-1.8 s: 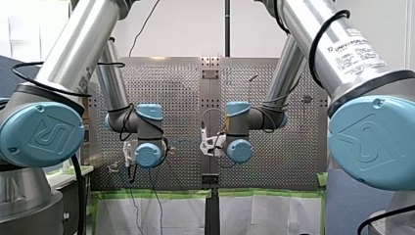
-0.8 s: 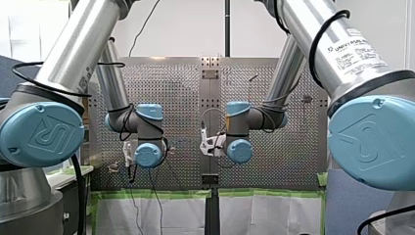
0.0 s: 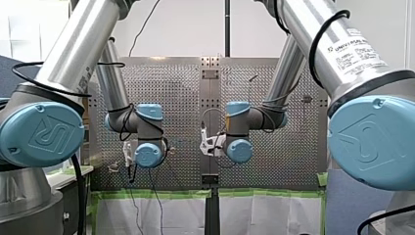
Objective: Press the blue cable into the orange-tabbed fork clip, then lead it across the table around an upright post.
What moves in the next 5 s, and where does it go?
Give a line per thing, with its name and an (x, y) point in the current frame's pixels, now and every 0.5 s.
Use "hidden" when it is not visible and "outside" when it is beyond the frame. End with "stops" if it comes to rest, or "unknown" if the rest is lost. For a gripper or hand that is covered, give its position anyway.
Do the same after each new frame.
blue cable: (153, 188) (153, 188) (153, 188) (153, 188) (153, 188) (152, 189) (150, 193) (148, 198) (153, 192) (153, 194) (149, 199)
robot's left gripper: (163, 143) (163, 143) (163, 143) (163, 143) (163, 143) (163, 143) (161, 152) (160, 160) (163, 149) (160, 149) (156, 157)
robot's right gripper: (222, 138) (223, 138) (223, 138) (223, 138) (222, 139) (220, 156) (220, 157) (220, 157) (222, 142) (220, 144) (216, 151)

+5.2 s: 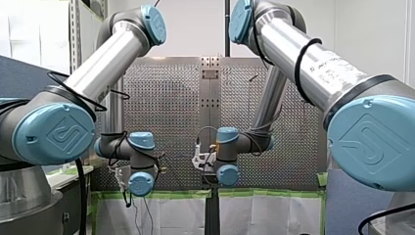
blue cable: (147, 202) (148, 205) (146, 204) (145, 202) (143, 201) (144, 200) (144, 199) (144, 199) (142, 200) (143, 197) (142, 193)
robot's left gripper: (153, 162) (152, 165) (141, 178) (143, 174) (145, 163) (148, 162) (147, 160) (146, 160) (147, 169) (147, 164) (147, 152)
robot's right gripper: (214, 151) (211, 158) (208, 155) (208, 160) (208, 161) (210, 161) (210, 162) (211, 161) (211, 160) (211, 158) (218, 157)

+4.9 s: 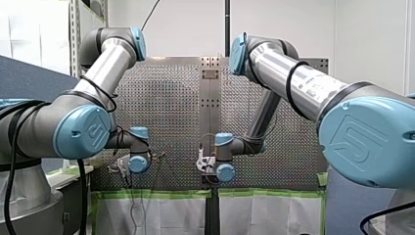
blue cable: (142, 193) (143, 193) (144, 193) (145, 193) (147, 194) (154, 193) stops
robot's left gripper: (147, 153) (145, 153) (146, 157) (147, 165) (147, 170) (150, 163) (155, 160) (155, 160) (155, 160) (156, 161) (164, 162)

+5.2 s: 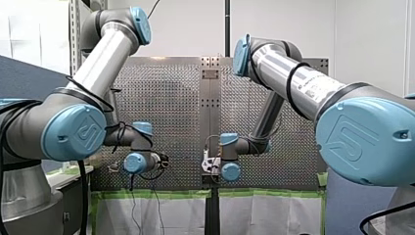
blue cable: (156, 192) (155, 191) (155, 191) (154, 191) (154, 190) (155, 190) (155, 190) (156, 187) (159, 183) (159, 177) (157, 170)
robot's left gripper: (167, 160) (172, 153) (168, 158) (171, 154) (172, 158) (173, 152) (170, 154) (170, 155) (171, 148) (173, 136) (173, 123)
robot's right gripper: (222, 159) (222, 159) (222, 159) (222, 159) (222, 159) (222, 159) (223, 159) (223, 159) (224, 152) (224, 137) (224, 119)

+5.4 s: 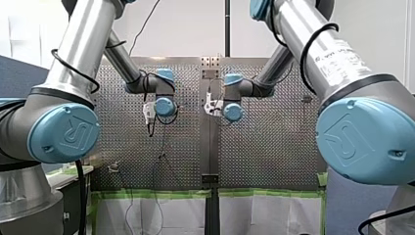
blue cable: (156, 165) (160, 157) (163, 149) (166, 143) (168, 139) (172, 137) (177, 137) (180, 137) stops
robot's left gripper: (174, 108) (177, 94) (181, 84) (188, 72) (196, 62) (202, 52) (211, 56) (221, 64) (232, 73) (235, 68) (235, 65)
robot's right gripper: (224, 105) (226, 86) (228, 70) (237, 59) (247, 55) (255, 56) (264, 53) (274, 52) (280, 52) (286, 56) (291, 58)

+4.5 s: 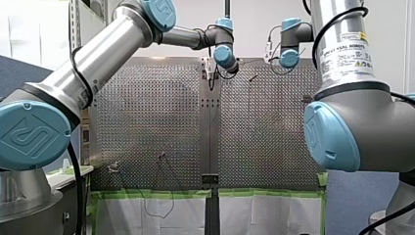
blue cable: (183, 137) (183, 137) (183, 138) (184, 137) (185, 136) (187, 135) (189, 134) (191, 132) (194, 129) (198, 125) (203, 120)
robot's left gripper: (235, 68) (235, 65) (234, 75) (235, 84) (234, 85) (231, 86) (230, 90) stops
robot's right gripper: (286, 56) (291, 58) (288, 65) (287, 74) (285, 83) (283, 100) (284, 112) (286, 124) (290, 139) (302, 152) (318, 161)

